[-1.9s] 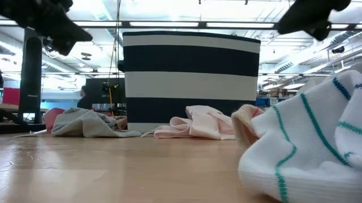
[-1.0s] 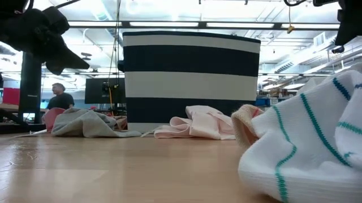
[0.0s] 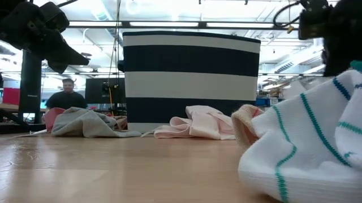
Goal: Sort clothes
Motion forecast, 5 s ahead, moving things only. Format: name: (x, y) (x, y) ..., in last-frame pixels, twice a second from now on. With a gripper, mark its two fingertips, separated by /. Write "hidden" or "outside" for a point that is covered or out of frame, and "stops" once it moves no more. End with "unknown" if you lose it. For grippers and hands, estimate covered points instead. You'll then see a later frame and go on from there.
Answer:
cream white cloth: (328, 106) (314, 82) (238, 48) (208, 45) (178, 43) hidden hidden hidden hidden hidden hidden
teal sock: (358, 67) (356, 55) (265, 35) (246, 71) (226, 107) (222, 114) stops
teal sock: hidden (359, 57) (268, 44) (247, 79) (227, 114) (223, 121) stops
robot's left gripper: (87, 63)/(87, 63) (87, 63)/(87, 63) (87, 63)/(87, 63) (87, 63)/(87, 63) (88, 63)/(88, 63) (91, 56)/(91, 56) (95, 60)/(95, 60) (95, 60)/(95, 60) (93, 56)/(93, 56) stops
robot's right gripper: (319, 90)/(319, 90) (281, 48)/(281, 48) outside outside outside (168, 73)/(168, 73) (169, 74)/(171, 76) (196, 19)/(200, 24) outside (243, 12)/(247, 16) (237, 71)/(241, 74)

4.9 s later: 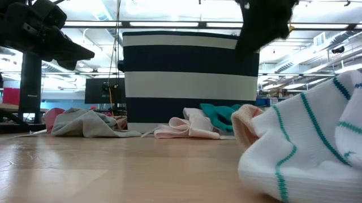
teal sock: (222, 114) (222, 114) (222, 116) (219, 106) (216, 83) (184, 11) (193, 7) hidden hidden hidden hidden
robot's right gripper: (237, 59)/(241, 62) (232, 100)/(236, 101) (227, 111)/(231, 112) (227, 112)/(228, 112) (208, 53)/(208, 53) outside outside (198, 29)/(201, 31) (226, 19)/(229, 23) (277, 23)/(281, 29) (344, 67)/(349, 69)

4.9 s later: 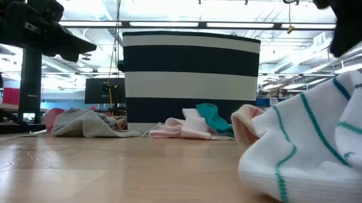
robot's left gripper: (95, 49)/(95, 49) (94, 50)/(94, 50) (94, 51)/(94, 51) (94, 52)/(94, 52) (95, 49)/(95, 49) (95, 49)/(95, 49) (94, 51)/(94, 51) (94, 51)/(94, 51) (94, 50)/(94, 50) (96, 38)/(96, 38) (97, 42)/(97, 42)
robot's right gripper: (334, 56)/(339, 59) (355, 104)/outside (333, 105)/(333, 105) (297, 38)/(297, 38) outside (206, 6)/(206, 6) (187, 51)/(189, 53) (197, 23)/(201, 29) (223, 3)/(227, 11) (238, 31)/(242, 38) (222, 99)/(227, 101)

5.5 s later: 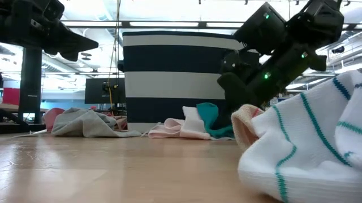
teal sock: (215, 121) (216, 120) (216, 120) (216, 121) (216, 120) (210, 69) (194, 3) hidden hidden hidden hidden
gray cloth: (89, 125) (89, 125) (89, 125) (89, 125) (89, 125) (89, 125) (89, 125) (89, 125) (89, 125) (89, 126) (96, 121)
robot's left gripper: (97, 46)/(97, 46) (95, 58)/(95, 58) (95, 59)/(95, 59) (95, 59)/(95, 59) (95, 60)/(95, 60) (95, 61)/(95, 61) (93, 66)/(93, 66) (93, 70)/(92, 69) (86, 89)/(82, 86) (78, 126)/(75, 127) (93, 113)/(93, 113)
robot's right gripper: (213, 128)/(213, 128) (217, 49)/(217, 49) (220, 73)/(221, 74) (202, 113)/(209, 115) (206, 119)/(207, 119) (209, 52)/(209, 52) outside (195, 31)/(197, 32) (205, 25)/(210, 29) (232, 15)/(236, 21) (257, 34)/(260, 41)

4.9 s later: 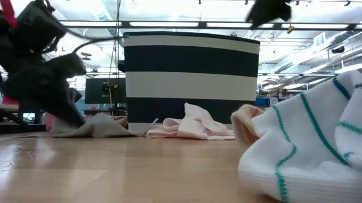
gray cloth: (92, 126) (113, 99) (156, 14) (168, 26) (174, 42) (173, 53) hidden hidden hidden hidden hidden
robot's left gripper: (86, 124)/(86, 124) (119, 51)/(119, 51) outside outside (170, 3)/(170, 3) (164, 12)/(165, 11) (138, 10)/(138, 9) (101, 49)/(101, 47) (92, 79)/(93, 79) (89, 90)/(92, 90) (74, 118)/(77, 119)
robot's right gripper: (248, 24)/(251, 31) (267, 77)/(269, 84) (259, 81)/(262, 89) (257, 77)/(259, 85) (258, 79)/(260, 86) (259, 79)/(260, 87) (260, 82)/(262, 89) stops

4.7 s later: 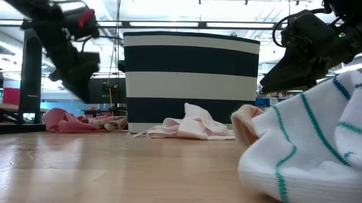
dark pink cloth: (69, 122) (69, 123) (69, 123) (68, 123) (68, 123) (68, 123) (72, 118) (83, 97) (94, 65) (115, 34) (139, 17)
robot's left gripper: (86, 103)/(88, 103) (69, 122)/(73, 123) (77, 116)/(80, 116) (76, 115)/(80, 114) (72, 122)/(76, 122) (70, 132)/(74, 133) (79, 121)/(79, 121) (93, 58)/(93, 58) (103, 13)/(103, 13) outside outside

